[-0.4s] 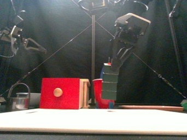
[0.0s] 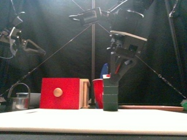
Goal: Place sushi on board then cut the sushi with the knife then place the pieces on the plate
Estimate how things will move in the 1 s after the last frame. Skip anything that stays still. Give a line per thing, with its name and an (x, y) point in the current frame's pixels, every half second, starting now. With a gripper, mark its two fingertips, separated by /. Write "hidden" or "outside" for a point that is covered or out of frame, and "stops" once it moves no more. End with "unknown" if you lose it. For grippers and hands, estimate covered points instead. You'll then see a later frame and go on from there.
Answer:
green toy sushi roll: (111, 93) (115, 104) (115, 104)
right gripper: (113, 83)/(112, 81) (126, 89)/(118, 81) (131, 68)/(129, 67)

